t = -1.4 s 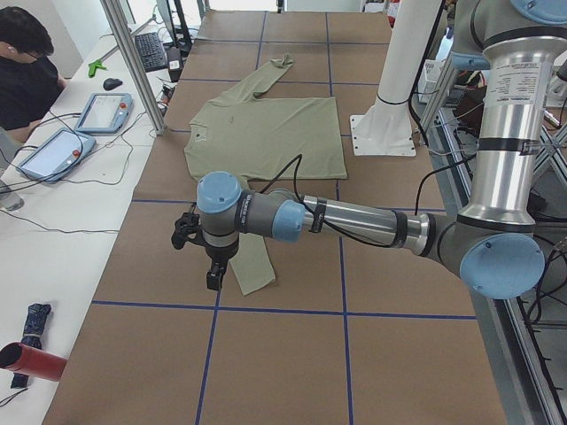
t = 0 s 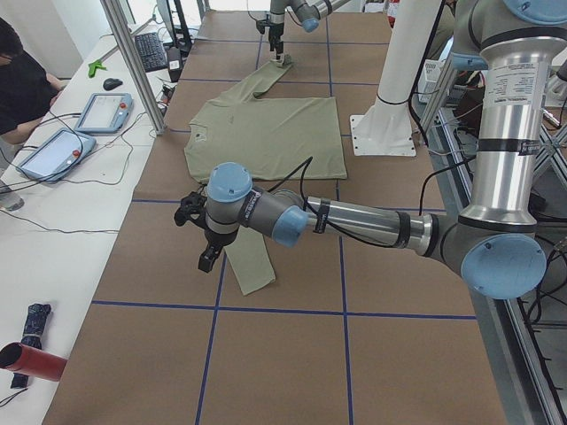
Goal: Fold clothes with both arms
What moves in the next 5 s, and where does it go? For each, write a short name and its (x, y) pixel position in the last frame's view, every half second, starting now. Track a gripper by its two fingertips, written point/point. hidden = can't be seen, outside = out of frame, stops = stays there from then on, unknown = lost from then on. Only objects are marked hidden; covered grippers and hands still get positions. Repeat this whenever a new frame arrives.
robot's left gripper: (208, 267)/(224, 241) (207, 274)/(224, 248) (206, 275)/(224, 249) (206, 274)/(223, 248) (205, 273)/(223, 248) (205, 272)/(223, 246) (210, 267)/(227, 241) (212, 269)/(229, 243) (216, 276)/(233, 249) (217, 279)/(233, 252) (218, 282)/(233, 255)
robot's right gripper: (279, 61)/(273, 53) (283, 70)/(277, 62) (284, 69)/(278, 61) (283, 67)/(279, 61) (281, 64)/(281, 64) (278, 60)/(278, 60) (259, 63)/(259, 63) (241, 74)/(241, 74) (237, 108)/(237, 108) (246, 135)/(246, 135) (239, 147)/(239, 146)

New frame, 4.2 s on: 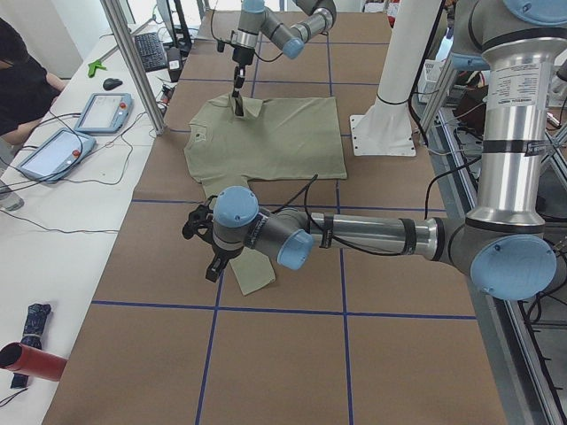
robot's left gripper: (217, 277)/(233, 251) (217, 280)/(233, 253) (218, 284)/(233, 256) (217, 290)/(232, 262) (220, 278)/(227, 249) (231, 276)/(233, 249) (240, 284)/(239, 259) (254, 289)/(250, 265) (261, 294)/(257, 270) stops
robot's right gripper: (240, 119)/(240, 119) (245, 140)/(245, 140) (236, 150)/(235, 147) (231, 150)/(228, 142) (235, 135)/(234, 125) (248, 102)/(249, 91) (252, 77)/(254, 66) (256, 68)/(257, 58) stops

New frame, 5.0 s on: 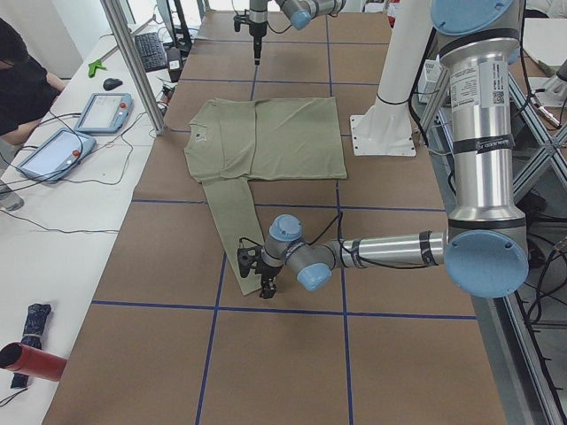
olive green long-sleeve shirt: (259, 158) (259, 158) (259, 158) (259, 158) (259, 158) (259, 157) (259, 156) (260, 153) (261, 148) (263, 144) (264, 140)
robot's left gripper: (262, 296)/(258, 274) (262, 296)/(258, 275) (262, 296)/(258, 275) (262, 294)/(258, 276) (260, 290)/(258, 280) (260, 284)/(259, 282) (258, 260)/(258, 260) (251, 200)/(250, 199) (231, 153)/(231, 152) (229, 106)/(229, 106) (253, 82)/(252, 81)
robot's right gripper: (258, 66)/(259, 56) (258, 66)/(258, 56) (258, 66)/(258, 56) (258, 66)/(258, 56) (258, 66)/(258, 55) (258, 65)/(258, 55) (260, 61)/(260, 51) (260, 51)/(259, 41) (264, 44)/(263, 33) stops

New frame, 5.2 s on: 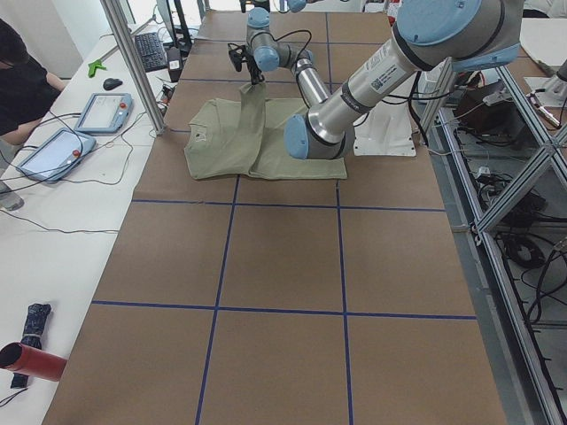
robot's left gripper: (255, 85)/(254, 85) (259, 97)/(259, 96) (268, 94)/(264, 85) (264, 105)/(259, 89) (269, 125)/(267, 108) (282, 132)/(281, 115) (289, 131)/(288, 113) (290, 128)/(289, 110) stops
robot's right gripper: (266, 43)/(266, 33) (266, 43)/(265, 33) (265, 42)/(264, 33) (264, 44)/(263, 35) (270, 60)/(270, 51) (298, 85)/(298, 76) (321, 99)/(321, 90) (327, 104)/(327, 94) (328, 106)/(328, 97) stops

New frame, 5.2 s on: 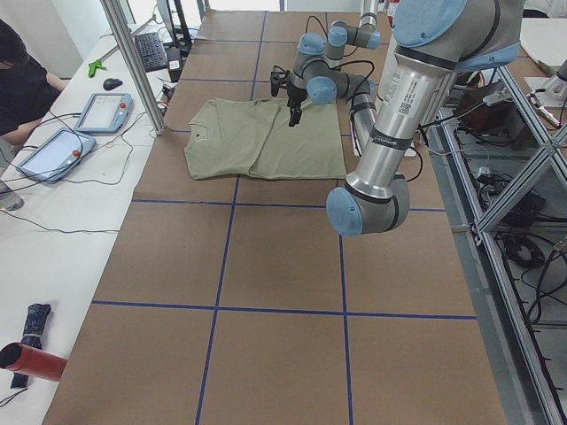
robot's left gripper: (291, 127)/(290, 108) (291, 127)/(290, 109) (302, 138)/(300, 120) (330, 156)/(325, 141) (342, 172)/(337, 158) (342, 179)/(338, 165) (342, 179)/(338, 166) (342, 181)/(338, 168) (342, 180)/(339, 170) (341, 175)/(341, 174) (344, 163)/(343, 163)
robot's right gripper: (329, 104)/(329, 100) (330, 102)/(330, 102) (331, 98)/(331, 98) (332, 97)/(332, 97) (332, 97)/(332, 97) (332, 97)/(332, 97) (332, 97)/(332, 97) (332, 97)/(332, 97) (331, 97)/(331, 97) (331, 97)/(331, 96) (330, 90)/(330, 90)

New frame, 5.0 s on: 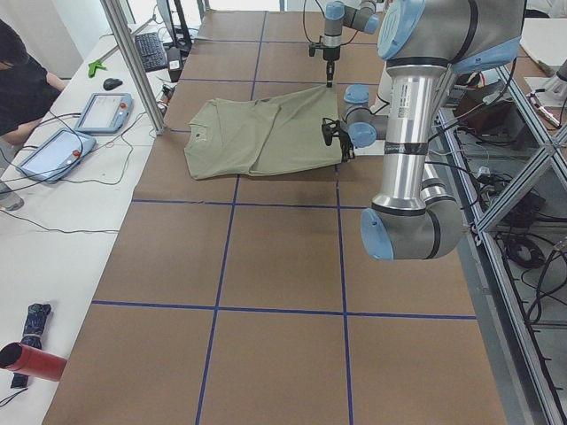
olive green long-sleeve shirt: (268, 135) (284, 129) (294, 126) (289, 129) (280, 131) (271, 131) (268, 132) (265, 133) stops
robot's left gripper: (344, 163)/(343, 163) (353, 145)/(353, 144) (371, 133)/(371, 133) (363, 131)/(362, 130) (325, 131)/(325, 131) (293, 134)/(293, 134) (263, 141)/(263, 140) (243, 155)/(243, 154) (234, 165)/(234, 164) (231, 163)/(231, 163) (231, 166)/(230, 160)
robot's right gripper: (330, 90)/(330, 90) (338, 75)/(338, 74) (353, 62)/(353, 62) (338, 63)/(338, 62) (303, 60)/(303, 60) (269, 61)/(269, 61) (255, 66)/(255, 66) (247, 73)/(247, 73) (240, 81)/(241, 80) (237, 85)/(237, 85) (237, 88)/(239, 86)

